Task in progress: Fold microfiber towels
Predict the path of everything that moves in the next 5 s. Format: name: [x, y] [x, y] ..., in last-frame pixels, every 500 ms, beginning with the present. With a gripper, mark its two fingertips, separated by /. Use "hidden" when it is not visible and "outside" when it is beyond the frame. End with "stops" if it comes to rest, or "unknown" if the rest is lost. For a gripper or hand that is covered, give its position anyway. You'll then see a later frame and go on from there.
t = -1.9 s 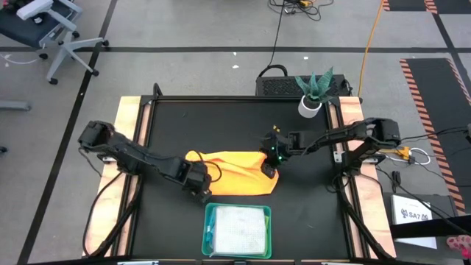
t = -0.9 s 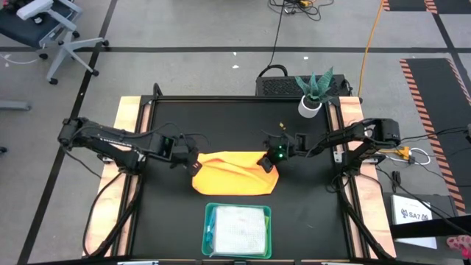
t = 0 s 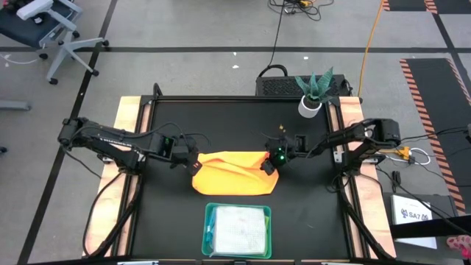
robot's left gripper: [189, 155]/[193, 158] [189, 154]/[193, 157] [189, 153]/[193, 157] [189, 153]/[193, 157] [189, 154]/[193, 158] [184, 161]/[186, 166] [188, 160]/[190, 165] [196, 165]/[196, 171] [190, 163]/[190, 169] [191, 159]/[193, 164] [200, 153]/[200, 153]
robot's right gripper: [260, 168]/[260, 168] [264, 169]/[266, 167] [259, 162]/[261, 160] [252, 151]/[253, 151] [255, 134]/[255, 134] stops

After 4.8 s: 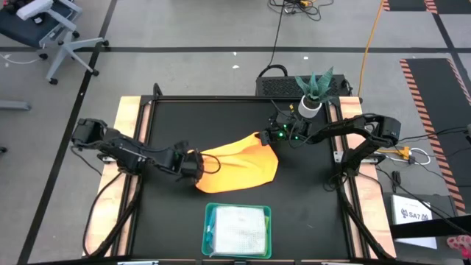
orange microfiber towel: [235, 166] [234, 163] [233, 159] [233, 157] [232, 155] [232, 154] [233, 149] [236, 144] [238, 140] stops
robot's left gripper: [194, 160]/[194, 160] [202, 135]/[202, 135] [204, 129]/[205, 129] [201, 121]/[203, 124] [201, 124]/[203, 127] [201, 117]/[203, 120] [206, 142]/[207, 146] [206, 144]/[208, 147] [206, 144]/[207, 147] [206, 143]/[207, 146] [209, 141]/[211, 145]
robot's right gripper: [255, 135]/[255, 134] [255, 135]/[255, 134] [255, 135]/[255, 135] [255, 135]/[255, 135] [255, 136]/[255, 136] [255, 134]/[255, 134] [263, 120]/[263, 120] [262, 116]/[264, 117] [263, 106]/[266, 108] [258, 141]/[261, 142] [265, 157]/[268, 156]

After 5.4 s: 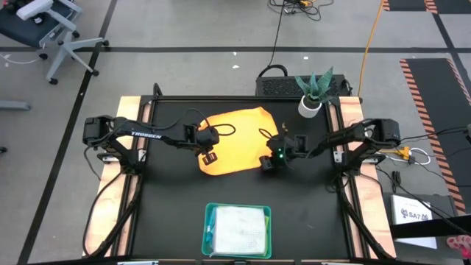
robot's left gripper: [209, 142]/[211, 145] [203, 154]/[203, 158] [192, 134]/[194, 137] [197, 124]/[199, 126] [204, 129]/[206, 131] [205, 130]/[208, 132] [201, 129]/[204, 131] [198, 126]/[201, 127] [200, 129]/[203, 131] stops
robot's right gripper: [260, 167]/[263, 167] [254, 165]/[256, 165] [251, 143]/[252, 142] [258, 111]/[258, 111] [261, 108]/[262, 107] [267, 112]/[269, 109] [262, 114]/[265, 109] [261, 112]/[264, 107] [261, 112]/[265, 107] [260, 115]/[263, 111] [263, 111]/[263, 111]

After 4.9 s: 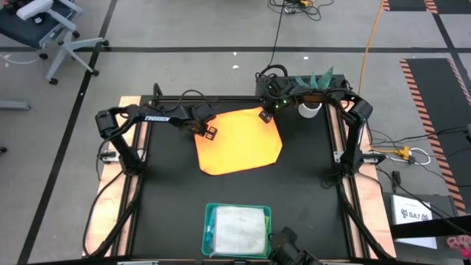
orange microfiber towel: [238, 141] [238, 141] [238, 141] [238, 141] [238, 141] [238, 141] [238, 141] [239, 144] [239, 149] [240, 156] [240, 158]
robot's left gripper: [200, 129]/[203, 130] [201, 128]/[201, 128] [198, 127]/[202, 130] [197, 125]/[202, 129] [197, 129]/[202, 133] [199, 129]/[202, 131] [203, 125]/[203, 125] [201, 133]/[202, 133] [204, 143]/[204, 143] [203, 158]/[203, 158] [195, 168]/[195, 168]
robot's right gripper: [263, 111]/[263, 111] [263, 111]/[263, 111] [263, 111]/[263, 111] [263, 111]/[263, 111] [263, 111]/[263, 111] [263, 111]/[263, 111] [263, 111]/[263, 111] [270, 113]/[270, 113] [275, 129]/[275, 129] [282, 149]/[282, 149] [279, 154]/[279, 154]

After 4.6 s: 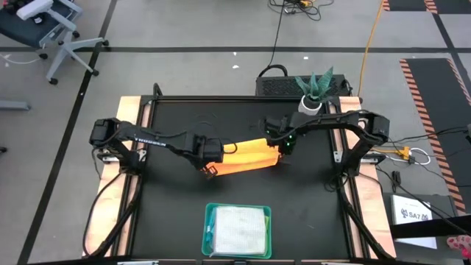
orange microfiber towel: [240, 158] [240, 158] [239, 158] [239, 158] [239, 159] [239, 160] [239, 159] [235, 157] [232, 154] [229, 152] [231, 149]
robot's left gripper: [203, 161]/[203, 161] [197, 170]/[197, 170] [197, 176]/[200, 180] [204, 173]/[210, 178] [204, 145]/[210, 149] [202, 140]/[209, 144] [200, 153]/[207, 156] [192, 146]/[199, 150] [193, 134]/[199, 137] [196, 136]/[202, 139] [197, 138]/[203, 140]
robot's right gripper: [283, 152]/[283, 152] [279, 154]/[279, 154] [279, 155]/[279, 153] [277, 155]/[277, 151] [270, 147]/[270, 146] [268, 144]/[268, 143] [270, 141]/[270, 140] [268, 140]/[268, 139] [266, 141]/[266, 141] [267, 149]/[267, 149] [272, 135]/[273, 134]

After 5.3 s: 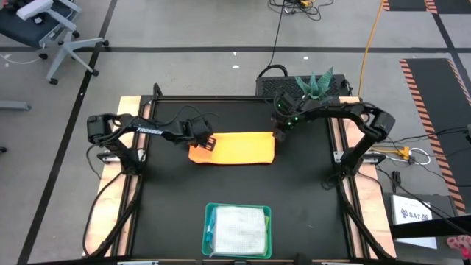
orange microfiber towel: [232, 148] [232, 148] [234, 146] [238, 143] [243, 141] [243, 141] [243, 141] [243, 141] [242, 142] [245, 141] [248, 140]
robot's left gripper: [199, 137]/[206, 140] [199, 137]/[205, 140] [199, 137]/[206, 140] [206, 139]/[212, 141] [210, 132]/[217, 135] [210, 129]/[216, 132] [209, 130]/[215, 133] [208, 130]/[215, 133] [208, 130]/[215, 133] [209, 131]/[215, 134] [205, 135]/[212, 138]
robot's right gripper: [276, 128]/[276, 127] [266, 141]/[266, 141] [267, 143]/[267, 143] [274, 133]/[274, 133] [276, 125]/[276, 125] [278, 124]/[280, 121] [277, 124]/[281, 121] [273, 123]/[277, 120] [274, 127]/[277, 124] [278, 123]/[278, 123] [289, 127]/[289, 127]

